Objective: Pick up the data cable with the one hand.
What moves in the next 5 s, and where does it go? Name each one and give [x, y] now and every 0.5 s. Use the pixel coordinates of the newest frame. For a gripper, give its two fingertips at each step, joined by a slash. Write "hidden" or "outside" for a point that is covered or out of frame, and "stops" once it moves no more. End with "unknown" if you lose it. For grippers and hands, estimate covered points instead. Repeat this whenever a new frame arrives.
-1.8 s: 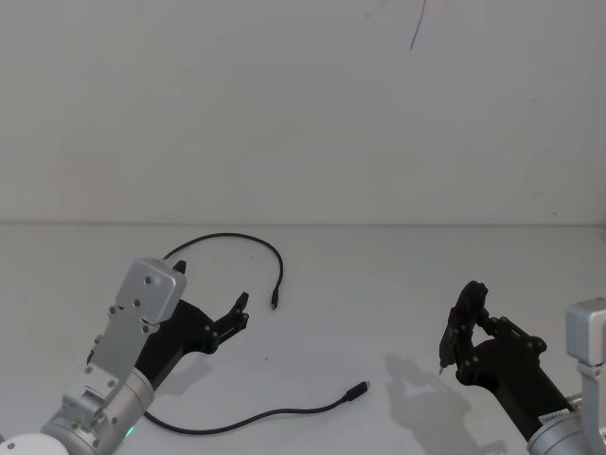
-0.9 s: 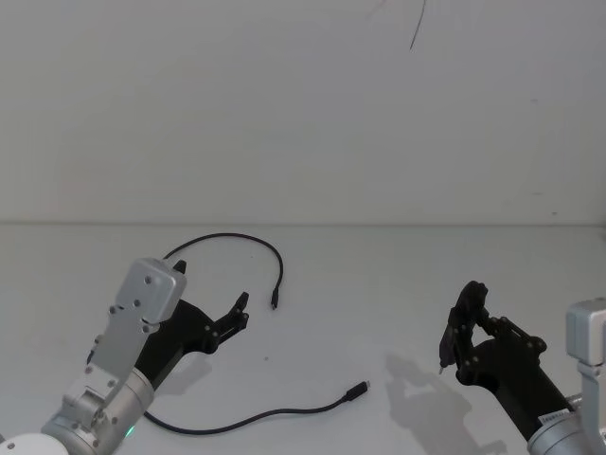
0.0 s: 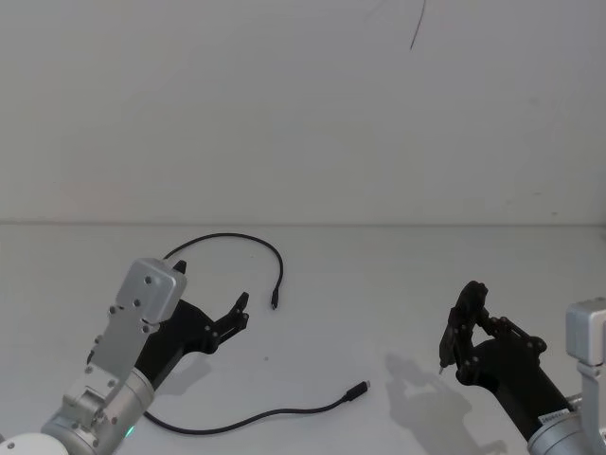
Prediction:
black data cable: [229, 339] [229, 339] [229, 339] [229, 339] [229, 339] [229, 339] [229, 339] [229, 339] [225, 336] [220, 332] [217, 329]
robot's left gripper: [187, 262]/[245, 295] [195, 269]/[248, 309] [208, 289]/[251, 339] [220, 318]/[255, 372] [231, 333]/[266, 386] [242, 350]/[275, 405] [249, 360]/[281, 415] [251, 362]/[283, 416] [256, 369]/[280, 408] [262, 381]/[271, 396] [264, 387]/[265, 390]

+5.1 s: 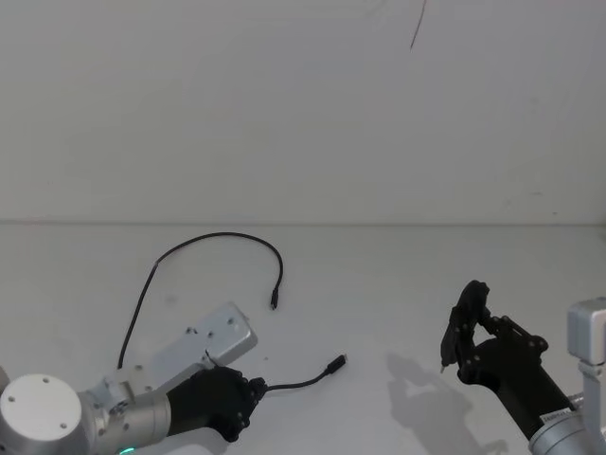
black data cable: [217, 329] [220, 319] [223, 307] [223, 300] stops
black voltage tester pen: [463, 322] [481, 291] [496, 237] [481, 218] [456, 214] [432, 209] [420, 213] stops
robot's left gripper: [264, 386]/[266, 388] [267, 365]/[269, 368] [261, 334]/[263, 337] [253, 315]/[255, 319] [250, 310]/[252, 314] stops
robot's right gripper: [458, 313]/[475, 309] [475, 283]/[493, 279] [493, 227]/[511, 225] [478, 207]/[496, 205] [455, 206]/[472, 203] [429, 199]/[446, 196] [418, 202]/[434, 199] stops

